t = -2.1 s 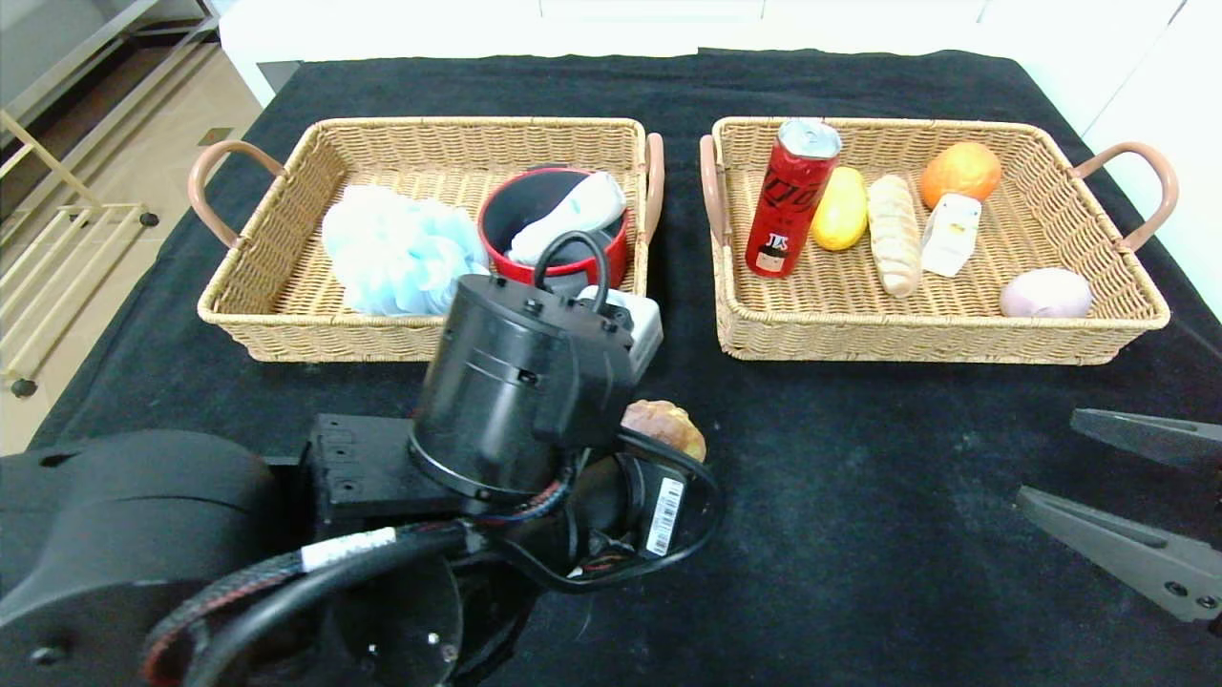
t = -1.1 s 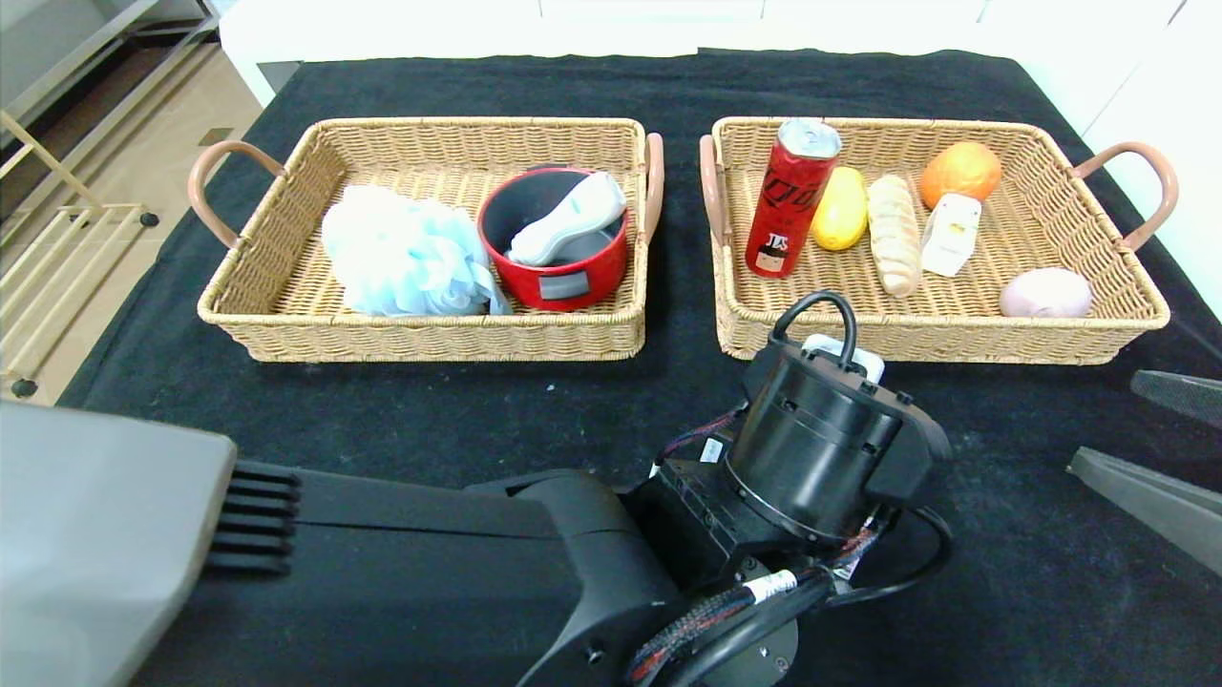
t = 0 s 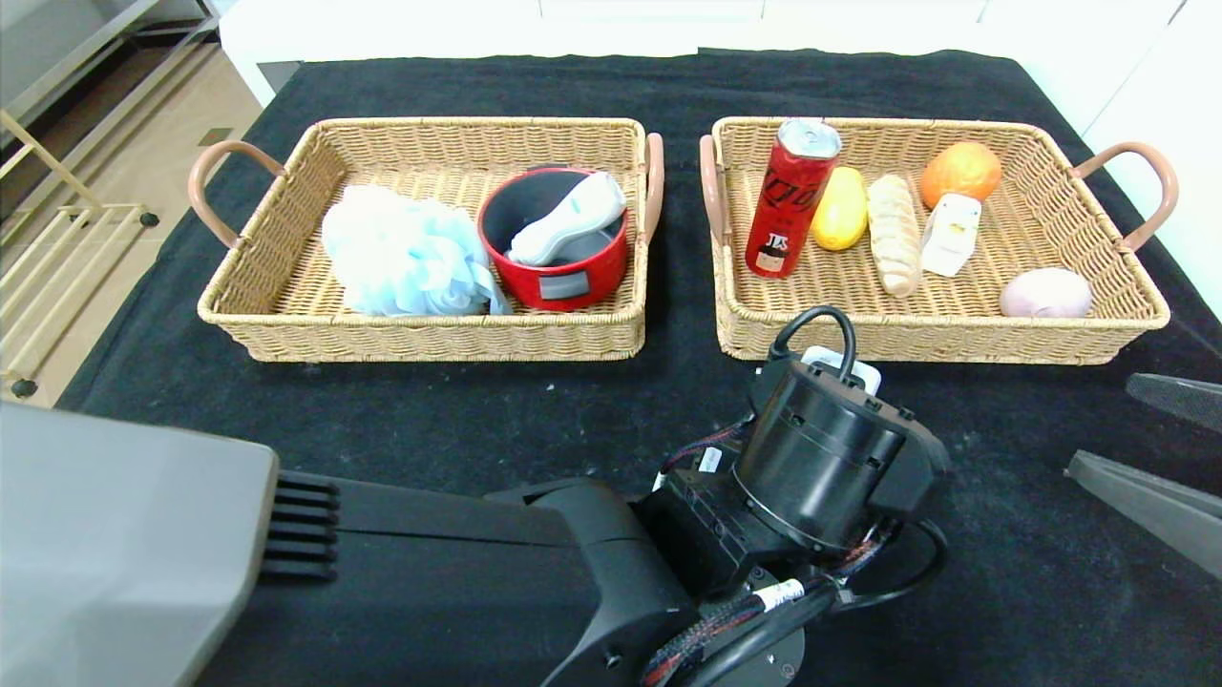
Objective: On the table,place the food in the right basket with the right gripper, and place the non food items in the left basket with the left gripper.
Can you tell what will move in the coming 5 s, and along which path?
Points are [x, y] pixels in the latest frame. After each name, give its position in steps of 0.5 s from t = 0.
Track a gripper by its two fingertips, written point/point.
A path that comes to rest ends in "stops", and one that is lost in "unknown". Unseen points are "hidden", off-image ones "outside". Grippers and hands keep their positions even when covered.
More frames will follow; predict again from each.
robot's left gripper: [742, 443]/[845, 494] [735, 442]/[847, 497] [720, 423]/[843, 479] [669, 405]/[803, 466] [590, 430]/[701, 518] [503, 442]/[583, 547] [450, 439]/[528, 539] [433, 427]/[512, 518] stops
robot's right gripper: [1084, 459]/[1139, 385] [1093, 468]/[1146, 390] [1097, 471]/[1149, 392] [1074, 484]/[1127, 407] [1050, 496]/[1102, 421] [1041, 510]/[1089, 431] [1025, 542]/[1068, 454] [983, 481]/[1082, 430] [848, 464]/[977, 448] [785, 453]/[917, 450] [755, 453]/[880, 459]

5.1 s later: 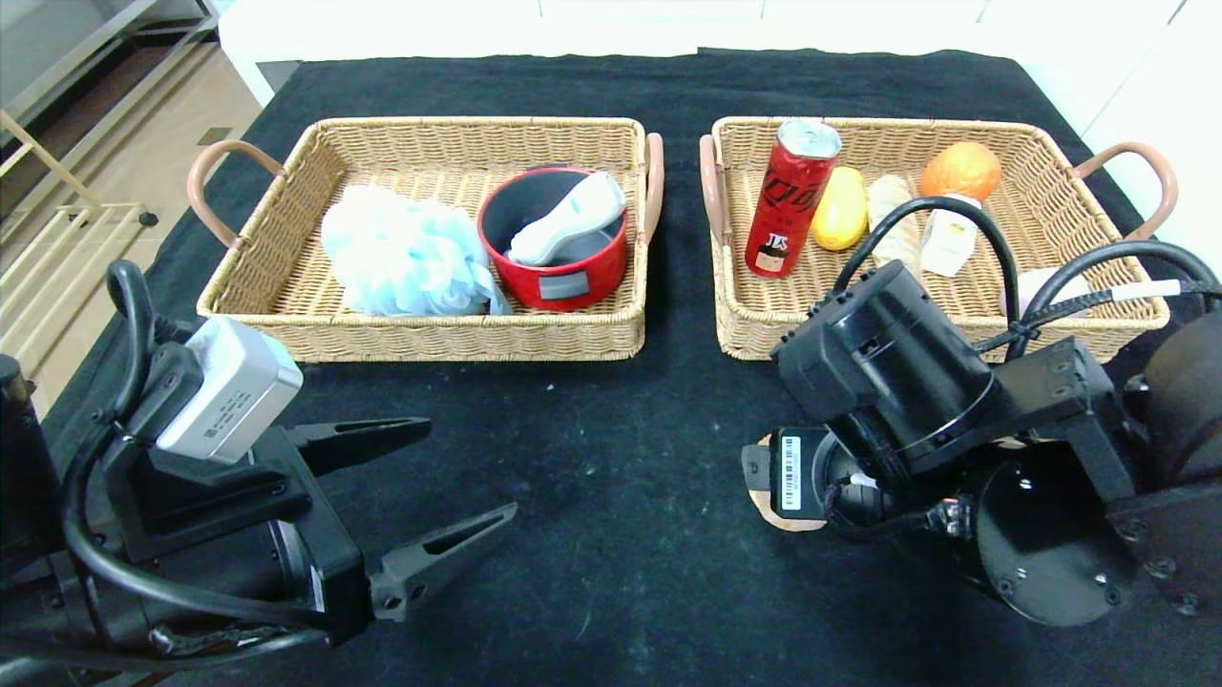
round cream puff pastry: [796, 481] [796, 481] [796, 481] hidden hidden hidden hidden [859, 421] [943, 377] [1006, 316] [1020, 248]
robot's right gripper: [754, 454]/[878, 459] [747, 463]/[865, 470] [743, 470]/[859, 477] [752, 479]/[840, 483] [762, 487]/[823, 489] [761, 491]/[820, 493] [774, 471]/[833, 471] [826, 433]/[889, 425] [909, 390]/[973, 379] [967, 317]/[1029, 303] [980, 252]/[1040, 242]

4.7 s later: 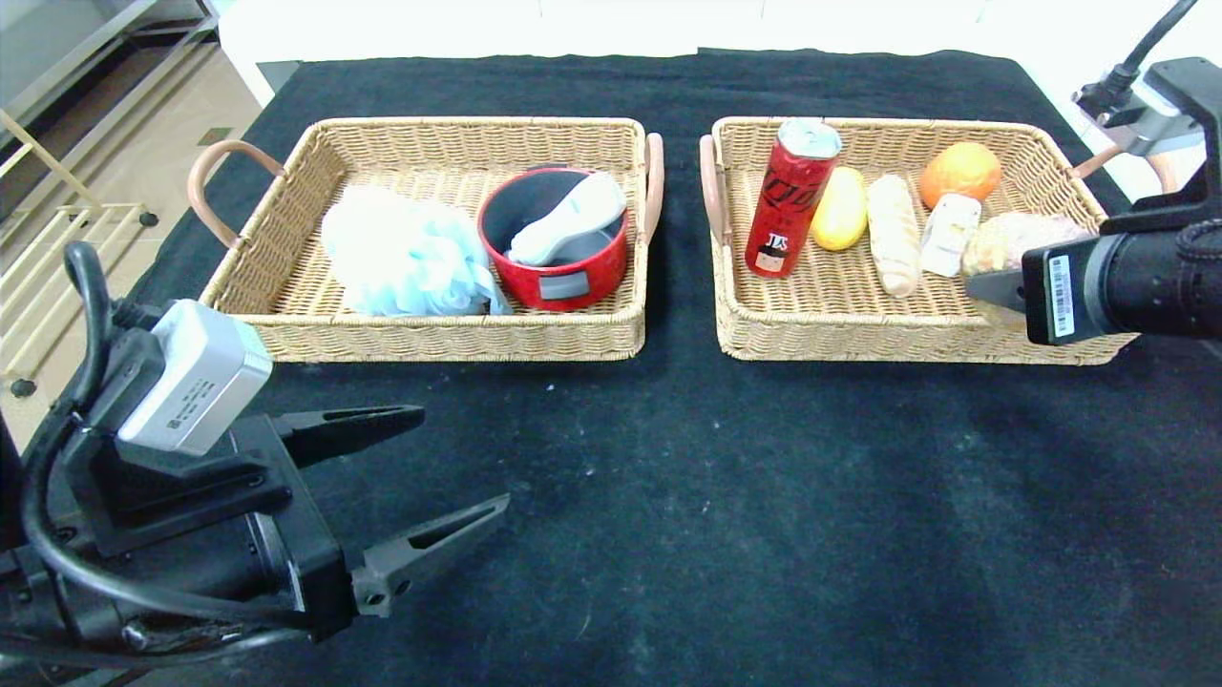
round cream puff pastry: [1020, 269] [1020, 230] [1028, 210] [1028, 222] [1003, 250] [982, 268] [968, 278] stops
robot's left gripper: [419, 417]/[497, 506] [409, 411]/[488, 503] [410, 412]/[488, 505] [412, 415]/[489, 510] [414, 419]/[491, 516] [417, 423]/[494, 521] [415, 413]/[493, 510] [388, 399]/[475, 488] [261, 480]/[363, 575] outside outside
robot's right gripper: [979, 281]/[1040, 268] [981, 239]/[1040, 230] [991, 222]/[1048, 217] [990, 233]/[1055, 228] [981, 233]/[1076, 227] [971, 237]/[1078, 229] [977, 260]/[1093, 249] [1057, 367]/[1193, 346] outside outside outside

